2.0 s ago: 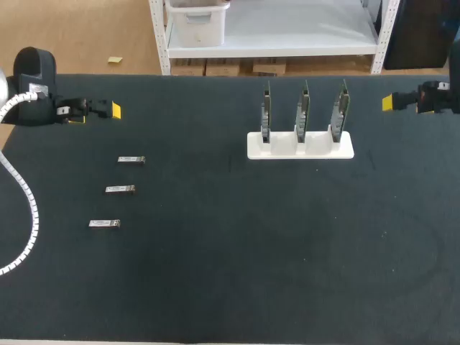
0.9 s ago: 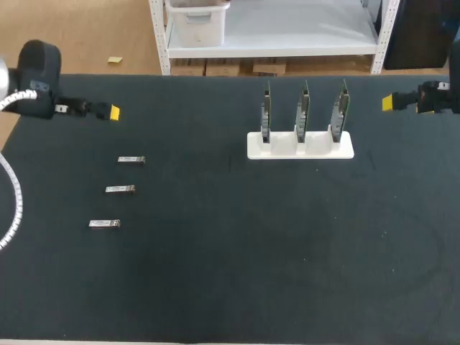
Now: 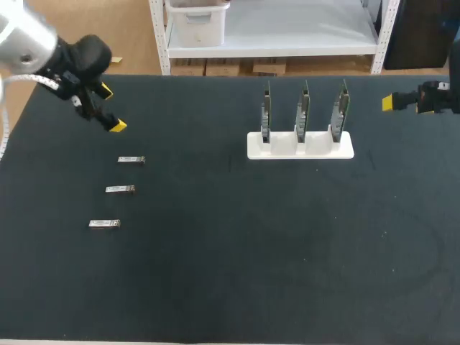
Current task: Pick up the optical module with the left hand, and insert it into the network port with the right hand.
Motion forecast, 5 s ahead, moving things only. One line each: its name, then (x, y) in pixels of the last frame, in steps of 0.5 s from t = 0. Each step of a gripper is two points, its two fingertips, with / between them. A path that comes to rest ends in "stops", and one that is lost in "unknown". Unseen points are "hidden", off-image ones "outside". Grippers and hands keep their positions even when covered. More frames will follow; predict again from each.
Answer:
small silver optical module: (132, 160) (132, 160) (132, 160) (132, 160) (132, 159) (132, 158) (132, 157) (133, 128) (134, 82) (161, 67) (195, 61)
robot's left gripper: (109, 98)/(121, 127) (118, 120)/(121, 153) (119, 135)/(119, 166) (121, 140)/(120, 170) (123, 143)/(122, 172) (122, 146)/(120, 175) (121, 157)/(121, 164) (121, 144)/(122, 148) (123, 90)/(125, 94) (146, 62)/(148, 65) (192, 54)/(193, 58)

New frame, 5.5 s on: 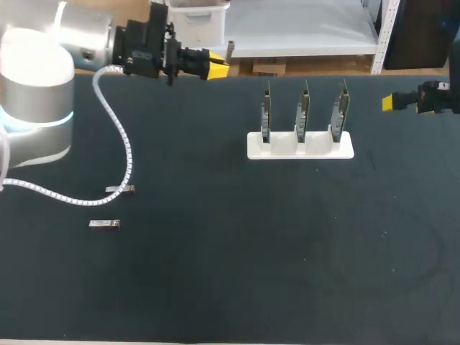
small silver optical module: (229, 55) (257, 56) (271, 58) (270, 60) (270, 66) (269, 69) stops
robot's left gripper: (226, 66)/(226, 70) (259, 71)/(259, 75) (273, 69)/(272, 73) (270, 72)/(270, 76) (270, 76)/(270, 79) (268, 80)/(268, 83) stops
robot's right gripper: (386, 107)/(418, 109) (386, 107)/(418, 109) (386, 107)/(418, 109) (386, 107)/(418, 109) (386, 107)/(418, 109) (386, 107)/(418, 109) (386, 107)/(418, 109) (386, 107)/(418, 109) (375, 78)/(405, 68) (343, 72)/(362, 51) (316, 76)/(318, 48)

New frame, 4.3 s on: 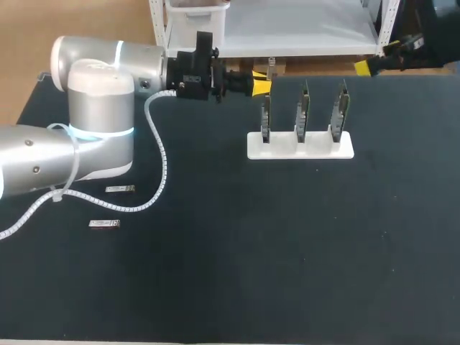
robot's right gripper: (358, 70)/(382, 53) (324, 74)/(334, 48) (305, 74)/(300, 49) (297, 72)/(286, 56) (292, 73)/(281, 58) (285, 73)/(275, 57) (279, 74)/(272, 56) (275, 74)/(272, 54) (269, 77)/(267, 56) (269, 74)/(268, 57) (268, 67)/(268, 64)

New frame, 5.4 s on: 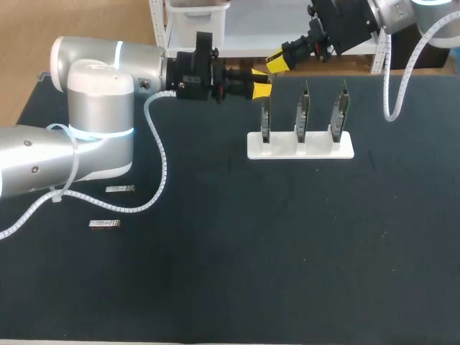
robot's left gripper: (268, 80)/(270, 88) (268, 74)/(272, 98) (254, 76)/(256, 105) (253, 90)/(253, 118) (254, 97)/(253, 124) (256, 97)/(254, 123) (256, 98)/(253, 124) (258, 98)/(255, 124) stops

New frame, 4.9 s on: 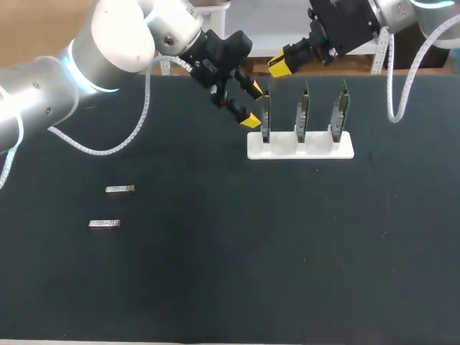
small silver optical module: (272, 78) (267, 80) (267, 83) (266, 83) (267, 80) (268, 83) (267, 82) (267, 85) (267, 87) (267, 91) (266, 98)
robot's right gripper: (271, 71)/(271, 67) (265, 72)/(265, 69) (265, 75)/(265, 72) (264, 74)/(264, 71) (265, 72)/(265, 68) (266, 76)/(266, 72) (266, 73)/(265, 69) (266, 75)/(266, 71) (265, 79)/(265, 75) (265, 82)/(264, 73) (273, 77)/(271, 63)

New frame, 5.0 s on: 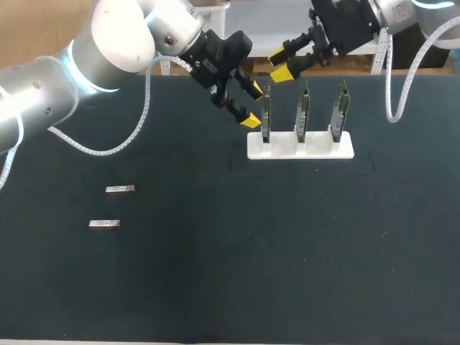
robot's right gripper: (273, 77)/(271, 63) (270, 79)/(270, 79) (266, 80)/(266, 80) (265, 83)/(265, 83) (265, 85)/(265, 84) (264, 78)/(264, 78) (291, 71)/(291, 71) (316, 82)/(316, 82) (320, 86)/(320, 86) stops

